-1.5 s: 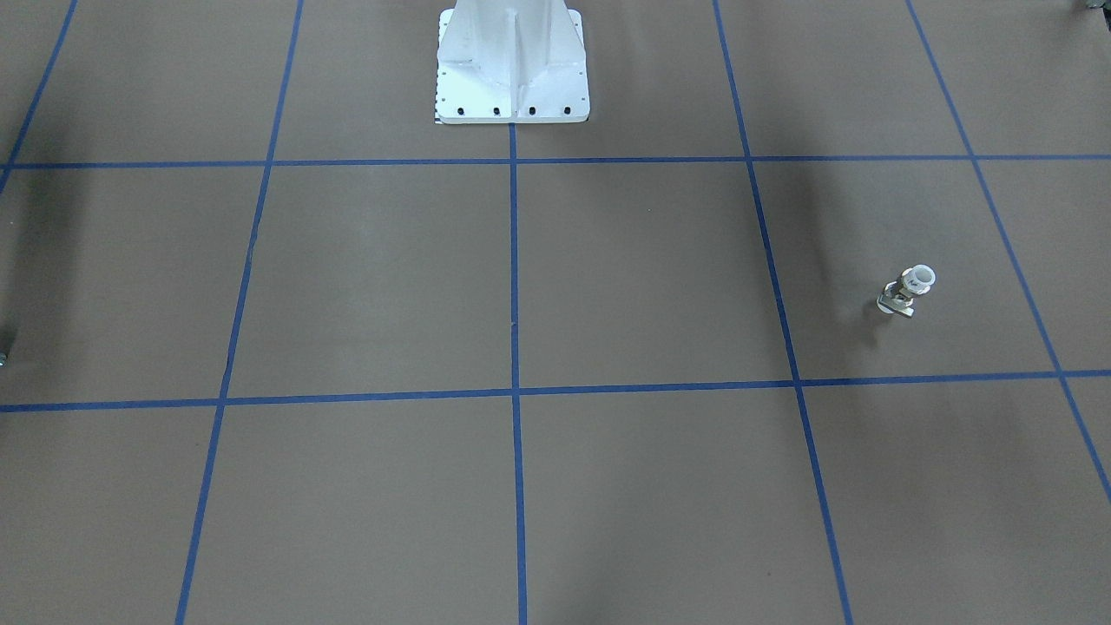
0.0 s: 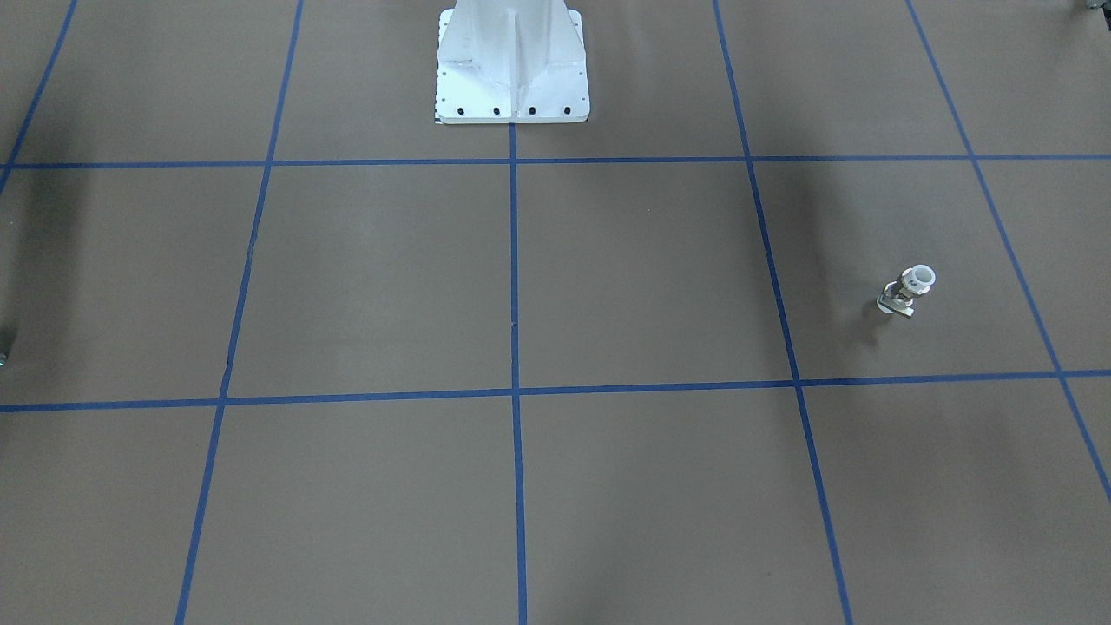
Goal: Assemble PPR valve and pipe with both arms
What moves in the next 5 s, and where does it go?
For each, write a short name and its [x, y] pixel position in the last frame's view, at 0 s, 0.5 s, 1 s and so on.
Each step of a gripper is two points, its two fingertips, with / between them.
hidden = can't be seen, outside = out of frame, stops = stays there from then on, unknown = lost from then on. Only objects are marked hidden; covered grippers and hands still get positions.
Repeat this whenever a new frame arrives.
white PPR valve: [906, 292] [906, 292] [906, 292] [906, 292] [902, 290] [886, 280] [812, 263] hidden hidden hidden hidden
robot's left gripper: outside/[1109, 266] [1028, 290]/[962, 276] [958, 288]/[894, 279] [948, 290]/[887, 281] [944, 290]/[888, 282] [915, 280]/[887, 276] [846, 259]/[816, 258] [637, 237]/[605, 241] [555, 286]/[523, 290] [538, 295]/[508, 298] [530, 293]/[500, 295]

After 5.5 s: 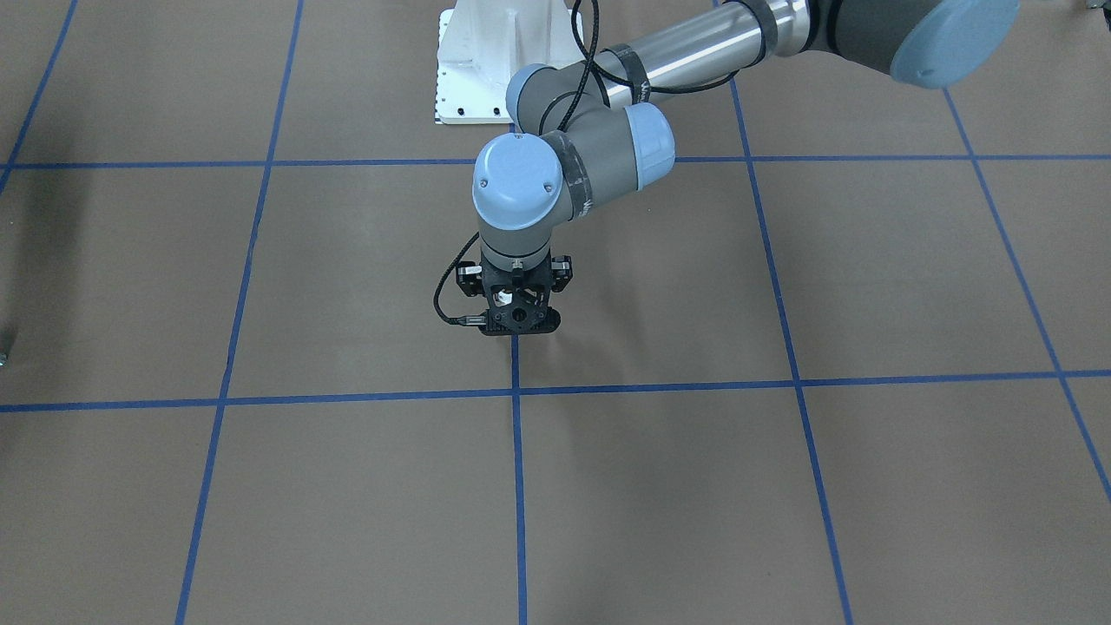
small metal pipe fitting: [2, 359] [2, 359] [2, 359] [2, 359] [2, 359] [2, 359] [2, 359] [2, 359] hidden hidden [339, 273]
robot's left gripper: [537, 296]/[490, 298] [565, 282]/[496, 285] [804, 275]/[731, 268] [903, 277]/[827, 269] [903, 275]/[828, 268] [901, 274]/[826, 267] [901, 274]/[825, 267] [901, 274]/[825, 267] [897, 272]/[823, 264] [926, 275]/[849, 263] [1063, 300]/[980, 279]
robot's right gripper: outside outside outside outside [13, 339]/outside [13, 342]/outside [11, 345]/outside [8, 349]/outside outside outside [184, 314]/[159, 314]

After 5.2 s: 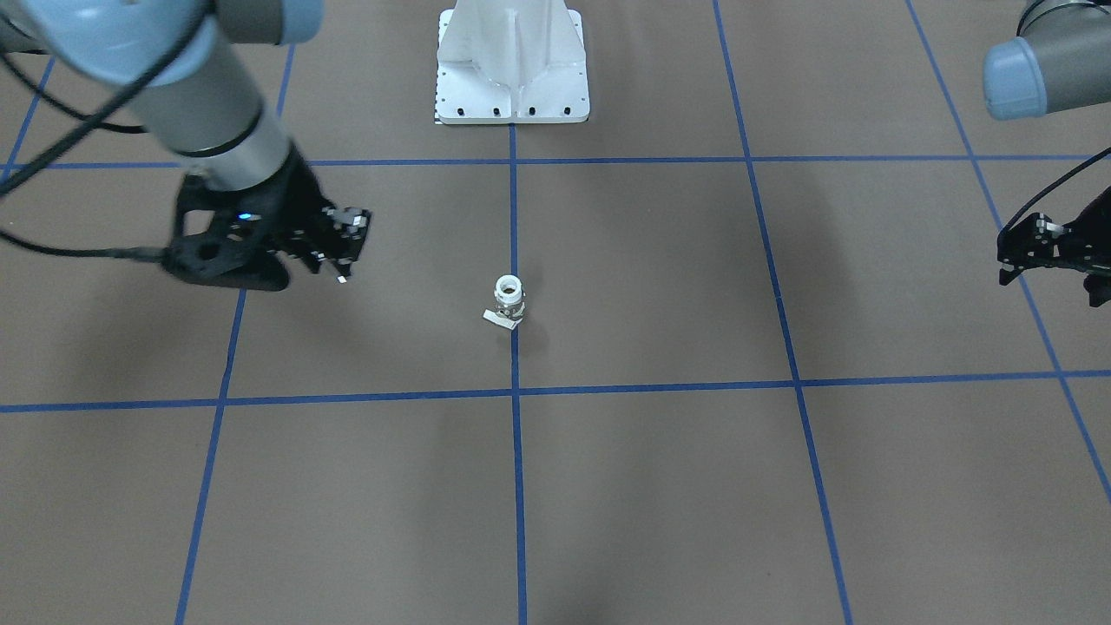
robot's right gripper: [343, 273]/[320, 271] [501, 250]/[480, 247] [525, 273]/[505, 270] [520, 282]/[501, 278] [522, 285]/[502, 282] [519, 286]/[500, 283] [517, 286]/[498, 282] [517, 284]/[498, 281] [519, 283]/[501, 280] [516, 287]/[497, 284] [529, 288]/[482, 281]

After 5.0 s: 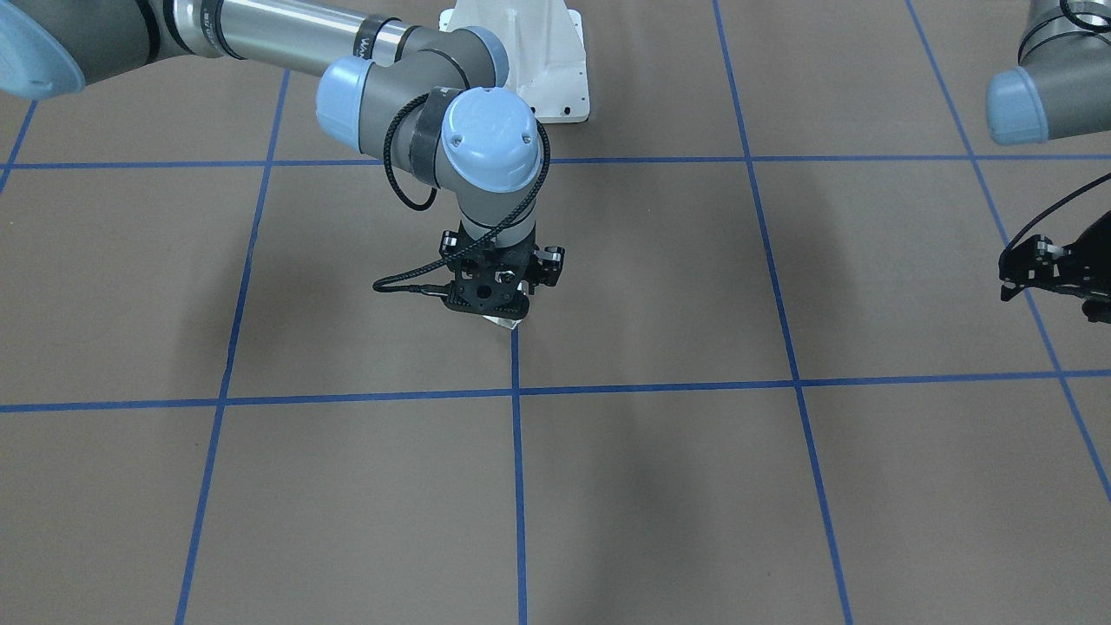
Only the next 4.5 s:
robot's left gripper: [1086, 317]/[1005, 297] [1086, 317]/[1005, 297] [1104, 319]/[1021, 298] outside/[1091, 282] outside outside outside outside outside outside
robot's right gripper: [529, 288]/[482, 281] [528, 299]/[460, 288] [379, 307]/[301, 300] [135, 321]/[44, 325] outside outside outside outside outside outside

